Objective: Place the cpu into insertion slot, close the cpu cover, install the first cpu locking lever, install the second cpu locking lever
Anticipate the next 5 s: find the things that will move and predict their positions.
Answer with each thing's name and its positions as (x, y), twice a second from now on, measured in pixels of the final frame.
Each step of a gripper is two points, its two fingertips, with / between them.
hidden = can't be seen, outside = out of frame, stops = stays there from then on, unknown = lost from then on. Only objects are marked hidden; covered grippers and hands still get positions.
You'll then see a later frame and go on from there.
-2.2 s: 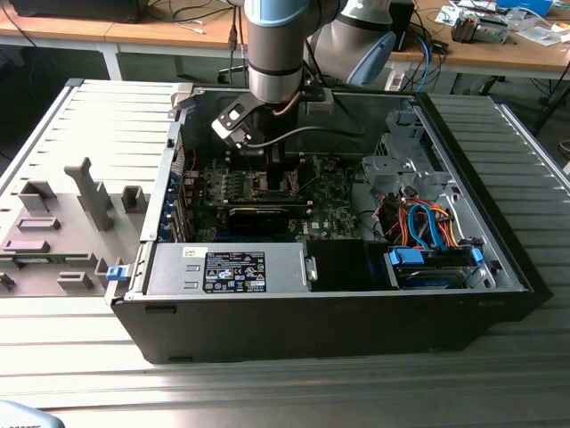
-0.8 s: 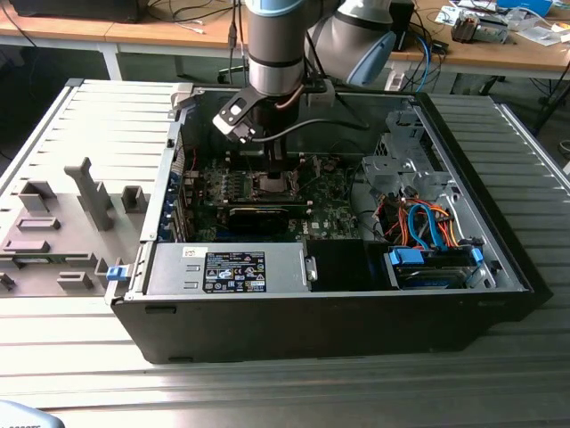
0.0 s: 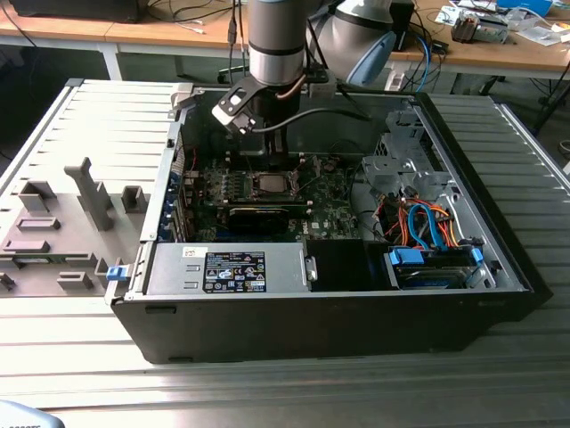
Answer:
gripper: (275, 174)/(274, 169) (275, 171)/(275, 171) (275, 169)/(275, 169) (275, 166)/(275, 165) (275, 164)/(275, 164) (275, 162)/(275, 162) (275, 159)/(275, 159) (276, 156)/(275, 156) stops

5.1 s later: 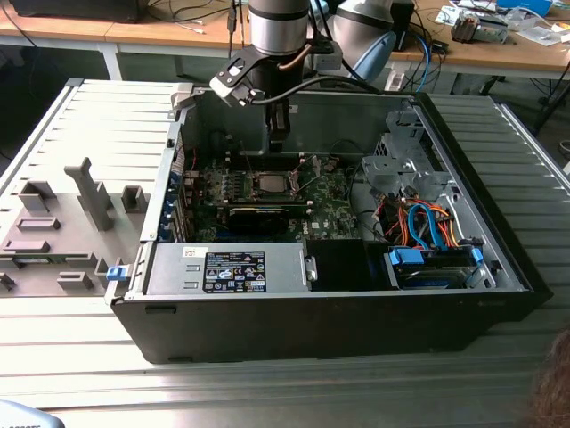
gripper: (276, 154)/(276, 153) (276, 154)/(276, 154) (278, 154)/(278, 154) (280, 154)/(280, 154) (283, 154)/(283, 154) (285, 154)/(285, 154) (287, 154)/(287, 154) (289, 154)/(289, 154) (292, 154)/(292, 154) (295, 154)/(295, 154) (297, 154)/(297, 154)

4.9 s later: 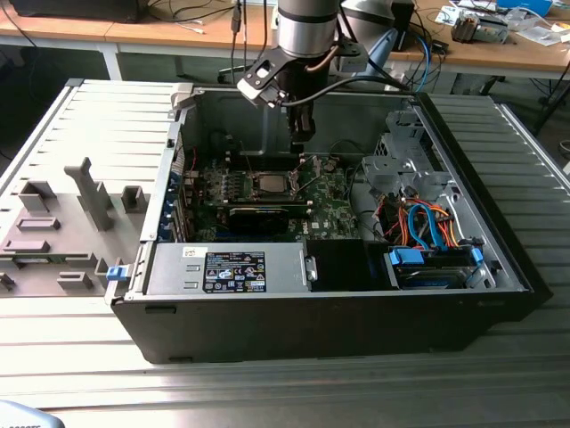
gripper: (297, 154)/(297, 154) (298, 155)/(298, 154) (299, 155)/(299, 154) (301, 155)/(301, 155) (302, 155)/(302, 155) (303, 156)/(303, 156) (306, 156)/(306, 156) (310, 157)/(310, 156) (314, 157)/(314, 157) stops

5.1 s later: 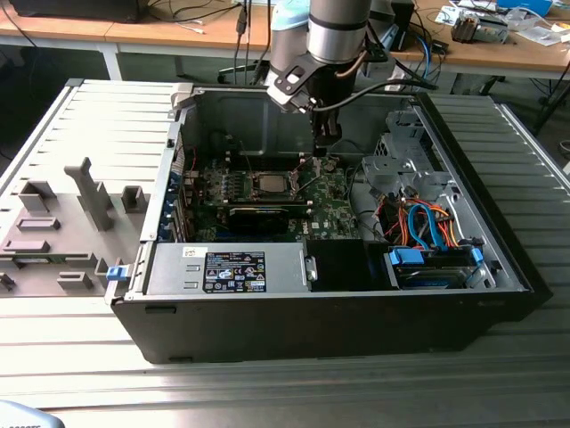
gripper: (319, 157)/(319, 157) (322, 157)/(322, 157) (324, 158)/(324, 157) (327, 158)/(327, 158) (328, 158)/(328, 158) (330, 158)/(330, 158) (331, 159)/(331, 158) stops

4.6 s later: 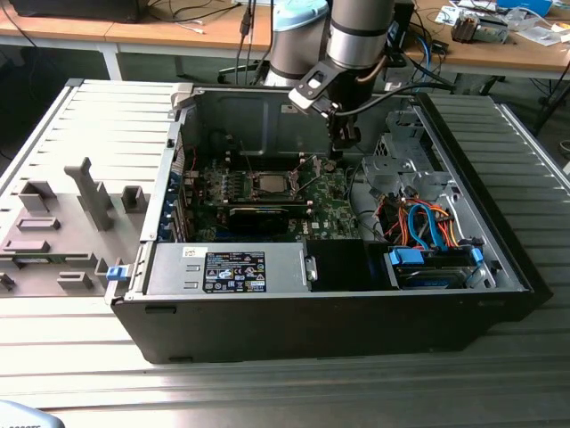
gripper: (335, 160)/(335, 159) (335, 160)/(335, 160) (336, 160)/(336, 160) (336, 161)/(336, 160) (335, 162)/(335, 161) (335, 163)/(335, 162) (331, 163)/(331, 163) (327, 163)/(327, 163) (323, 163)/(323, 163) (320, 163)/(320, 163) (318, 163)/(318, 163)

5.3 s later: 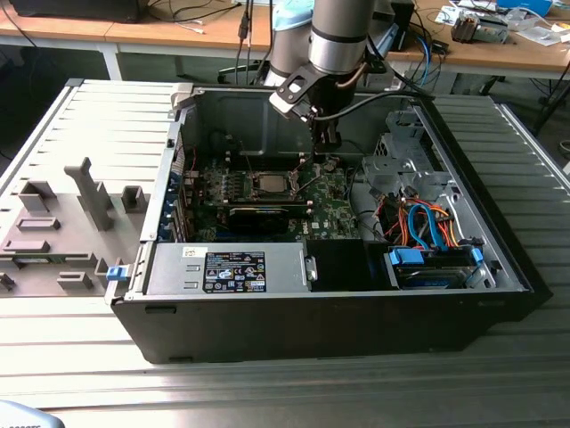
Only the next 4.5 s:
metal CPU socket cover: (307, 174) (307, 174) (307, 174) (306, 173) (305, 173) (304, 172) (302, 171) (300, 171) stops
gripper: (318, 163)/(318, 163) (326, 163)/(326, 163) (332, 164)/(332, 164) (331, 167)/(331, 167) (326, 168)/(325, 167) (322, 168)/(322, 167) (319, 168)/(318, 167) (315, 168)/(315, 167) (310, 168)/(310, 168) (307, 168)/(307, 168)

